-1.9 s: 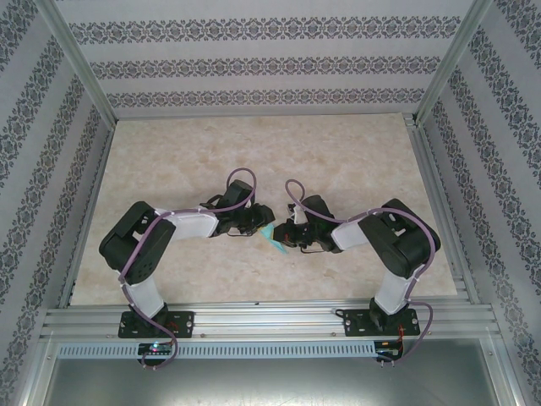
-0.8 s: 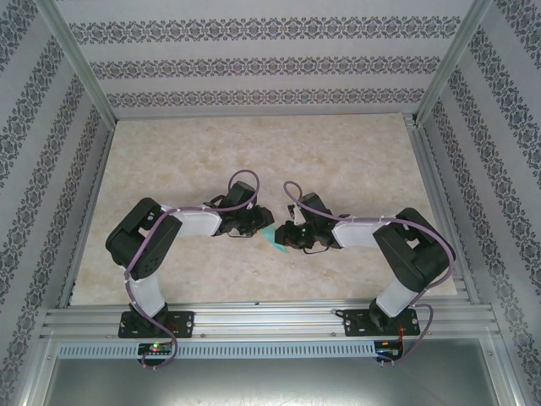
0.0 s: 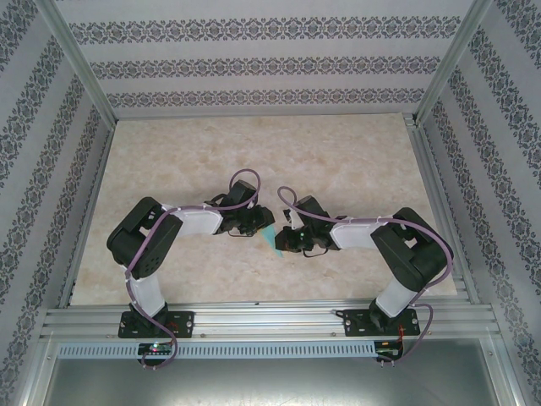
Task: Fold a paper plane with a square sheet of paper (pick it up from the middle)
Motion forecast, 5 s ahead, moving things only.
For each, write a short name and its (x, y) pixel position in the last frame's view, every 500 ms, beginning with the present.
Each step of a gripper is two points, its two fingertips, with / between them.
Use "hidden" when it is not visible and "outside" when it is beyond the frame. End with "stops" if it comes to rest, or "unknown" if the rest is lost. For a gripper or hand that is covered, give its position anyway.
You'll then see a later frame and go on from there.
robot's right gripper: (276, 247)/(277, 247) (279, 252)/(279, 252) (278, 255)/(279, 255) (279, 256)/(279, 256) (281, 259)/(283, 259) (288, 263)/(291, 263) (293, 247)/(297, 248) (284, 244)/(287, 245) (270, 243)/(271, 244) (267, 245)/(268, 246) (270, 252)/(271, 253)

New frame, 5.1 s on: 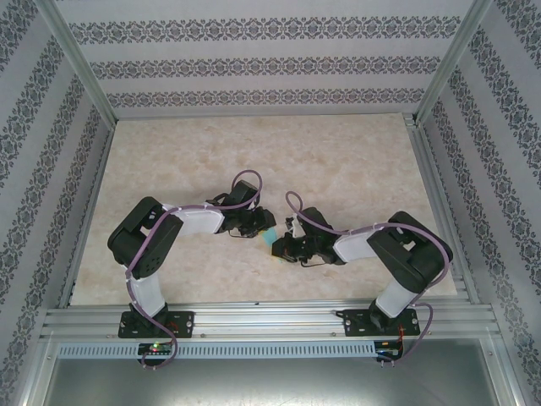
robot's right gripper: (270, 254)/(272, 254) (277, 261)/(278, 261) (269, 248)/(271, 248) (269, 251)/(271, 252) (274, 254)/(275, 254) (266, 241)/(268, 242) (268, 249)/(270, 250) (269, 251)/(271, 251) (269, 251)/(271, 252) stops

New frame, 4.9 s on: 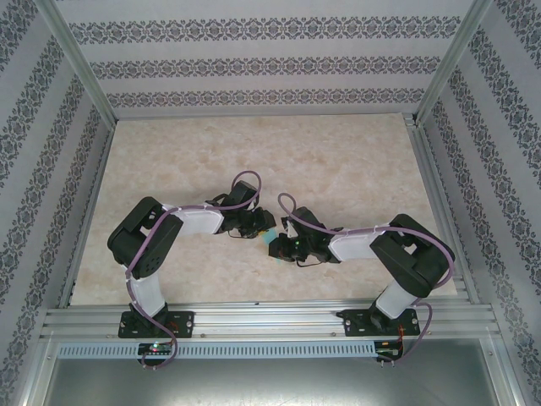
robot's left gripper: (267, 230)/(273, 226) (267, 231)/(274, 227) (268, 232)/(274, 228) (268, 232)/(274, 228) (268, 232)/(275, 228) (261, 222)/(270, 217) (258, 221)/(267, 217) (264, 226)/(272, 223) (260, 226)/(269, 223) (251, 219)/(259, 215) (238, 212)/(246, 208)
robot's right gripper: (269, 254)/(271, 254) (272, 259)/(274, 260) (278, 265)/(280, 266) (271, 252)/(274, 253) (269, 245)/(271, 246) (272, 249)/(273, 249) stops

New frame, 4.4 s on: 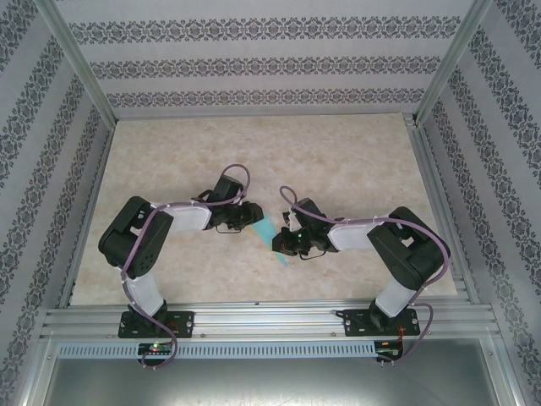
robot's left gripper: (254, 221)/(262, 217) (240, 214)/(248, 210) (256, 218)/(262, 216) (267, 235)/(273, 232) (261, 229)/(267, 227) (247, 218)/(253, 215) (243, 206)/(249, 203) (261, 224)/(267, 221) stops
robot's right gripper: (273, 250)/(274, 250) (273, 250)/(274, 250) (273, 250)/(273, 250) (273, 250)/(273, 250) (273, 250)/(273, 250) (273, 250)/(273, 250) (272, 250)/(273, 250) (272, 249)/(273, 250) (271, 246)/(272, 247) (261, 240)/(262, 240) (260, 237)/(260, 238)

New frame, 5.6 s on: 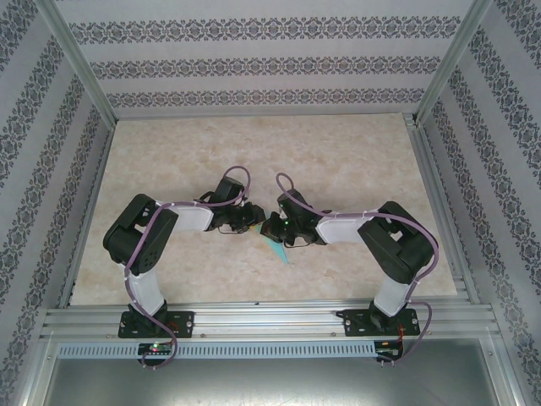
robot's right gripper: (262, 233)/(263, 233) (260, 233)/(261, 233) (265, 237)/(266, 238) (274, 249)/(276, 250) (276, 249)/(277, 250) (263, 229)/(263, 229) (261, 230)/(261, 230) (260, 231)/(260, 231) (269, 241)/(270, 241) (278, 253)/(279, 254) (285, 259)/(287, 260)

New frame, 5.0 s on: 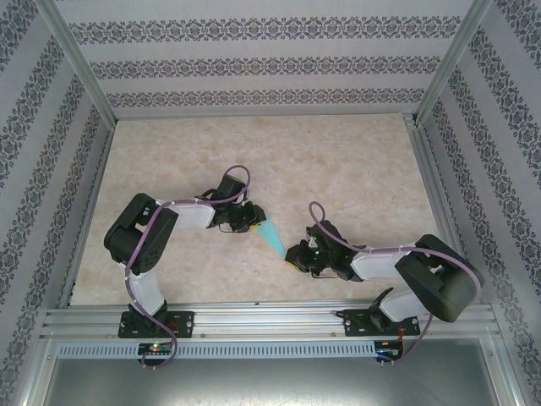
robot's left gripper: (259, 224)/(264, 221) (259, 223)/(265, 220) (266, 213)/(275, 212) (241, 212)/(256, 210) (243, 228)/(258, 223) (246, 229)/(263, 223) (250, 229)/(264, 223) (249, 230)/(267, 222) (252, 227)/(268, 220) (251, 230)/(266, 223) (252, 234)/(266, 229)
robot's right gripper: (285, 259)/(287, 260) (298, 252)/(302, 254) (296, 243)/(301, 246) (281, 229)/(286, 233) (270, 236)/(275, 239) (264, 244)/(270, 248) (269, 234)/(277, 238) (285, 234)/(294, 238) (281, 232)/(292, 237) (278, 235)/(289, 238) (277, 235)/(288, 239)

